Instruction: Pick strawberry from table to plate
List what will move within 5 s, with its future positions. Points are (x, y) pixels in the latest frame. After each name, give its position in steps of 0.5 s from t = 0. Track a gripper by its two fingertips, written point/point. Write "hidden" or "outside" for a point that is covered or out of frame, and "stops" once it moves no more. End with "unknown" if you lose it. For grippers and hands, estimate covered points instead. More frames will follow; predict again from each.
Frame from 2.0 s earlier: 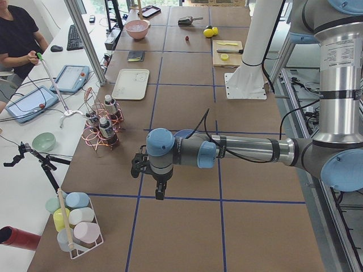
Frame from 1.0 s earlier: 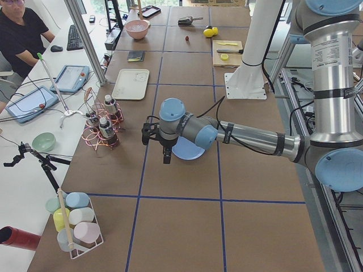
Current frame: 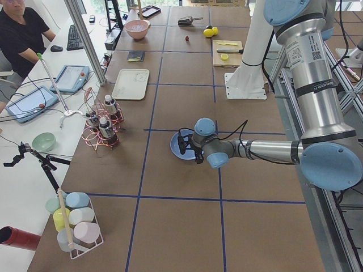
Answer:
blue plate: (187, 144) (188, 142) (189, 139) (188, 135) (175, 115) (170, 90) (175, 83) (181, 83) (187, 83) stops
robot's left gripper: (196, 160)/(193, 146) (194, 165)/(191, 152) (192, 161)/(191, 157) (194, 151)/(194, 150) (182, 129)/(182, 128) (176, 98)/(175, 98) (187, 89)/(187, 89) (192, 89)/(192, 88) (191, 93)/(187, 86) (183, 92)/(177, 82) (182, 92)/(176, 82)
robot's right gripper: (180, 0)/outside outside outside outside (176, 3)/(176, 1) (174, 16)/(175, 12) (176, 24)/(177, 20) (177, 26)/(178, 22) (178, 30)/(178, 25) (182, 37)/(183, 31) (185, 38)/(185, 32)

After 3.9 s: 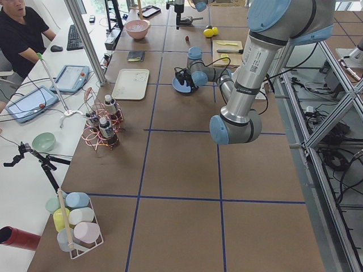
red strawberry: (187, 39) (187, 39) (187, 39) (187, 39) (187, 39) (186, 37) (184, 35) (179, 34) (176, 43) (180, 61) hidden
robot's left gripper: (192, 92)/(189, 87) (184, 93)/(178, 82) (182, 92)/(176, 82) (182, 92)/(176, 82) (181, 92)/(175, 82) (181, 92)/(175, 82) (178, 92)/(173, 81) (168, 95)/(163, 84) (159, 103)/(157, 91) (157, 115)/(158, 103) (153, 123)/(156, 111)
robot's right gripper: (177, 29)/(178, 24) (182, 36)/(182, 31) (185, 38)/(185, 32) (185, 39)/(185, 34) (185, 39)/(185, 35) (185, 39)/(185, 36) (184, 38)/(184, 36) (177, 33)/(178, 32) (173, 41)/(173, 39) (178, 59)/(179, 56) (181, 76)/(182, 74)

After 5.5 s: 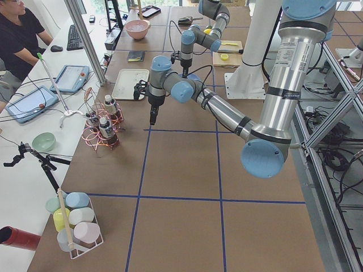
robot's left gripper: (152, 124)/(155, 112) (152, 124)/(154, 112) (151, 125)/(154, 112) (149, 126)/(152, 113) (142, 141)/(148, 128) (142, 181)/(151, 164) (153, 195)/(160, 175) (156, 198)/(163, 178) stops
robot's right gripper: (184, 81)/(185, 78) (184, 82)/(185, 79) (184, 83)/(185, 78) (181, 75)/(183, 68) (179, 48)/(179, 41) (174, 23)/(173, 17) (175, 7)/(173, 2) (177, 4)/outside (180, 3)/outside stops

